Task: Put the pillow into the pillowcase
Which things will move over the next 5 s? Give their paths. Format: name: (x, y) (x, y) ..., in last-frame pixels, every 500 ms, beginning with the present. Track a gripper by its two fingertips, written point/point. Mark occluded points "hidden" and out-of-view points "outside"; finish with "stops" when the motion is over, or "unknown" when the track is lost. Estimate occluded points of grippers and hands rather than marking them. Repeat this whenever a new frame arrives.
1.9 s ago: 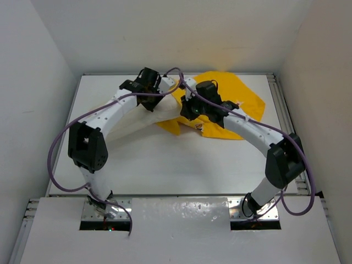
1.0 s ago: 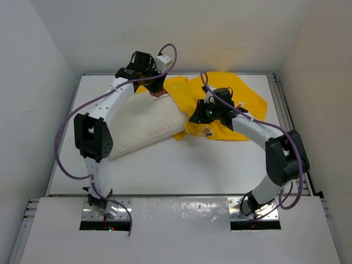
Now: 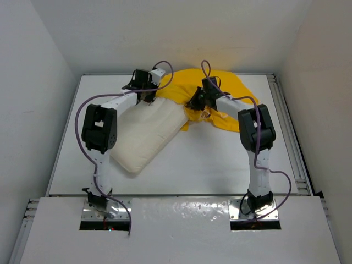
cream quilted pillow: (146, 133) (152, 141) (152, 141) (152, 141) (152, 141) (152, 141) (151, 140) (151, 141) (154, 146) stops
yellow Pikachu pillowcase: (205, 98) (181, 92) (179, 92) (179, 92) (179, 92) (179, 92) (178, 92) (177, 92) (173, 94) (171, 94) (165, 93)
robot's left gripper: (156, 97)/(157, 97) (132, 102)/(142, 106) (117, 117)/(128, 120) (122, 119)/(126, 120) (124, 119)/(125, 120) (124, 120)/(125, 120) (124, 121)/(125, 121) (124, 125)/(125, 125) (124, 135)/(125, 135) (122, 134)/(123, 134) (120, 115)/(121, 115)
robot's right gripper: (187, 106)/(187, 106) (189, 99)/(198, 104) (201, 113)/(204, 115) (190, 122)/(198, 125) (195, 125)/(201, 126) (194, 122)/(203, 124) (190, 123)/(196, 124) (200, 135)/(200, 136) (193, 121)/(201, 124) (186, 108)/(189, 109) (188, 100)/(188, 100)

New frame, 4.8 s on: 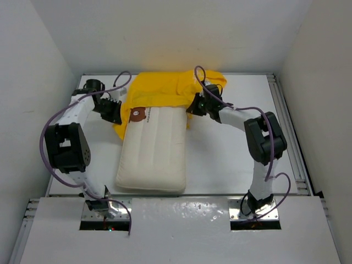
cream quilted pillow: (154, 146) (153, 146) (153, 156) (153, 156) (153, 155) (154, 149) (160, 138) (166, 131) (164, 130) (165, 131) (166, 132)
yellow Pikachu pillowcase: (169, 94) (161, 93) (165, 98) (166, 98) (166, 98) (165, 97) (166, 96) (166, 98) (162, 98) stops
robot's left gripper: (121, 123)/(122, 123) (121, 116)/(121, 116) (113, 107)/(125, 116) (164, 102)/(170, 116) (165, 108)/(165, 108) (160, 112)/(161, 113) (164, 119)/(165, 120) (147, 108)/(158, 123) (112, 121)/(124, 126) (117, 124)/(126, 128) (123, 125)/(123, 125)
robot's right gripper: (187, 110)/(187, 111) (191, 98)/(191, 98) (184, 121)/(191, 122) (191, 133)/(206, 138) (179, 139)/(193, 146) (171, 132)/(171, 133) (184, 114)/(185, 115) (186, 104)/(196, 115) (178, 115)/(194, 114) (149, 154)/(163, 141) (153, 170)/(157, 149)

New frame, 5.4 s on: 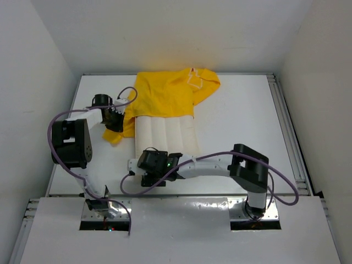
cream quilted pillow: (167, 132) (158, 117) (150, 103) (141, 107) (140, 113) (140, 113) (139, 113) (140, 118) (155, 126) (170, 116) (165, 115)
yellow Pikachu pillowcase: (163, 99) (157, 94) (140, 90) (127, 95) (121, 97) (121, 97) (121, 97) (122, 102) (153, 130) (170, 112) (167, 110)
robot's left gripper: (123, 130)/(123, 131) (125, 130)/(126, 131) (134, 123)/(134, 124) (142, 133)/(142, 134) (138, 117)/(141, 125) (147, 83)/(157, 91) (149, 89)/(150, 90) (161, 91)/(161, 92) (183, 110)/(183, 111) (176, 130)/(177, 135) (120, 106)/(129, 112)
robot's right gripper: (158, 177)/(159, 157) (152, 144)/(153, 143) (160, 98)/(162, 98) (153, 119)/(154, 118) (156, 126)/(165, 123) (172, 105)/(183, 105) (164, 111)/(173, 113) (166, 121)/(167, 121) (172, 114)/(172, 114) (187, 120)/(190, 121) (199, 130)/(201, 130)

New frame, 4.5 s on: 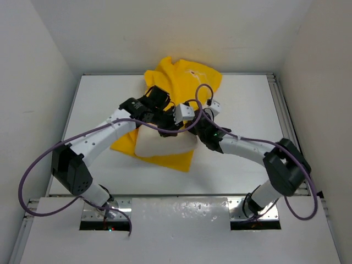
cream quilted pillow: (171, 116) (165, 115) (160, 115) (163, 113) (162, 97) (158, 93) (156, 102) (157, 104) (160, 105) (163, 79) hidden
yellow Pikachu pillowcase: (170, 112) (167, 109) (164, 107) (165, 107) (159, 103) (158, 101) (156, 105) (156, 106) (157, 107) (157, 81) (167, 91)
robot's left gripper: (176, 130)/(177, 135) (120, 106)/(129, 112) (102, 129)/(118, 136) (118, 130)/(119, 131) (123, 132)/(123, 133) (131, 128)/(131, 129) (120, 148)/(121, 148) (117, 147)/(117, 148) (116, 146)/(117, 146) (99, 69)/(100, 69) (63, 1)/(65, 2)
robot's right gripper: (187, 120)/(190, 121) (199, 130)/(201, 130) (167, 142)/(182, 137) (146, 148)/(155, 132) (160, 116)/(161, 116) (154, 104)/(155, 104) (166, 122)/(179, 117) (190, 145)/(206, 146) (193, 145)/(193, 145) (206, 60)/(207, 60) (240, 9)/(241, 9)

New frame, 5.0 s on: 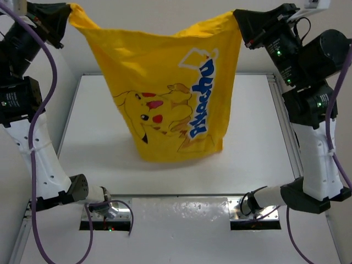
yellow Pikachu pillowcase: (168, 91) (157, 102) (135, 90) (114, 86) (122, 97) (148, 121) (152, 124) (152, 124) (157, 129) (162, 132) (163, 132)
robot's left gripper: (66, 4)/(68, 5) outside outside outside outside (135, 58)/(136, 59) (141, 55)/(159, 59) (95, 94)/(115, 97) (119, 112)/(132, 117) (109, 102)/(127, 106) (98, 126)/(115, 127)
robot's right gripper: (238, 9)/(239, 9) (242, 4)/(242, 4) (205, 21)/(205, 21) (179, 42)/(179, 42) (214, 31)/(214, 31) (244, 74)/(244, 75) (250, 101)/(260, 105) (186, 81)/(201, 78) (206, 117)/(207, 117) (217, 114)/(227, 115) (202, 122)/(208, 120)

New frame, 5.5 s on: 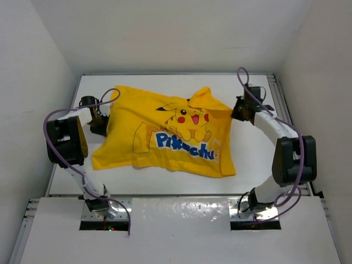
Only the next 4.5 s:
yellow Pikachu pillowcase: (167, 133) (170, 133) (171, 133) (171, 133) (171, 133) (173, 130) (177, 124) stops
robot's left gripper: (106, 135)/(107, 136) (96, 140)/(97, 140) (94, 109)/(103, 110) (109, 111)/(119, 112) (115, 113)/(117, 113) (115, 113)/(116, 114) (113, 114)/(114, 114) (92, 97)/(109, 98) (97, 155)/(113, 160) (110, 154)/(111, 155)
robot's right gripper: (232, 116)/(232, 116) (243, 121)/(248, 125) (216, 112)/(227, 115) (206, 100)/(212, 102) (215, 98)/(225, 103) (221, 104)/(221, 104) (238, 79)/(240, 81) (239, 87)/(253, 95) (241, 136)/(257, 146) (248, 153)/(253, 157)

